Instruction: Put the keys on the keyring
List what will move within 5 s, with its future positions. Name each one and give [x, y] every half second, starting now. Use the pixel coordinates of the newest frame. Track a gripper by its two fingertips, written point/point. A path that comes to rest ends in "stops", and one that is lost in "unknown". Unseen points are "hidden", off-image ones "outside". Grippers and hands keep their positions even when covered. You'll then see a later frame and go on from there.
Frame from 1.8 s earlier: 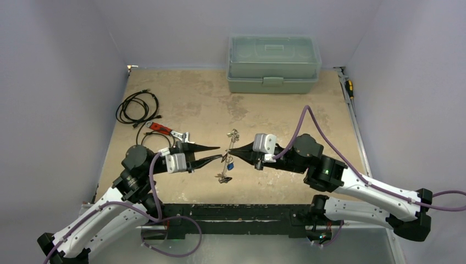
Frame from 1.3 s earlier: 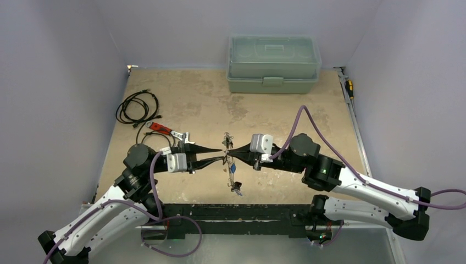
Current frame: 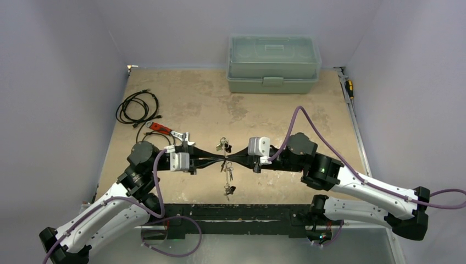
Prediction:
large metal keyring with tagged keys: [226, 167] [225, 166] [229, 163] stops
robot's right gripper: [226, 158]/[226, 158] [227, 158]/[228, 148] [228, 159]/[229, 151] [228, 157]/[228, 150] [227, 155]/[227, 154] [226, 155]/[226, 155] [228, 154]/[228, 154] [227, 150]/[227, 150] [225, 153]/[225, 153] stops

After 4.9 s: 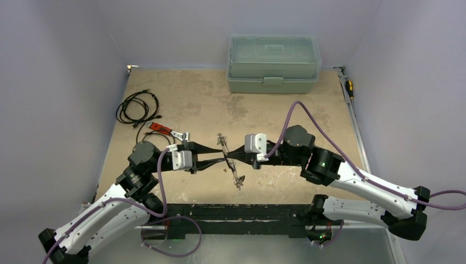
large metal keyring with tagged keys: [229, 160] [227, 155] [231, 150] [215, 137] [213, 136] [222, 145] [223, 147] [223, 147] [223, 147] [224, 148] [226, 149]
robot's left gripper: [224, 151]/[225, 158] [217, 135]/[224, 160] [189, 112]/[209, 131] [176, 110]/[199, 123] stops
robot's right gripper: [225, 155]/[225, 155] [228, 146]/[228, 146] [235, 139]/[235, 139] [214, 130]/[214, 130] [221, 129]/[221, 129] [237, 148]/[240, 148] [232, 152]/[244, 147] [222, 150]/[233, 140] [223, 146]/[228, 141] [228, 143]/[228, 143] [234, 143]/[234, 143]

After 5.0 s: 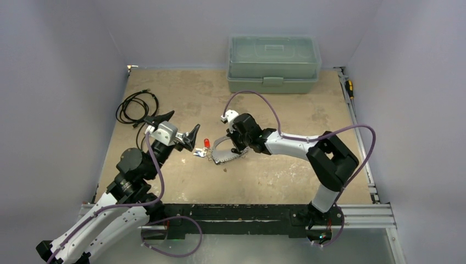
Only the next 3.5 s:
large metal keyring with tagged keys: [226, 149] [226, 150] [226, 150] [228, 151] [233, 153] [237, 156] stops
robot's right gripper: [234, 143]/[234, 143] [236, 151]/[241, 147] [232, 153]/[241, 145] [235, 147]/[235, 147] [244, 152]/[244, 152] [255, 164]/[257, 164] [255, 161]/[272, 161] [270, 124]/[290, 129]

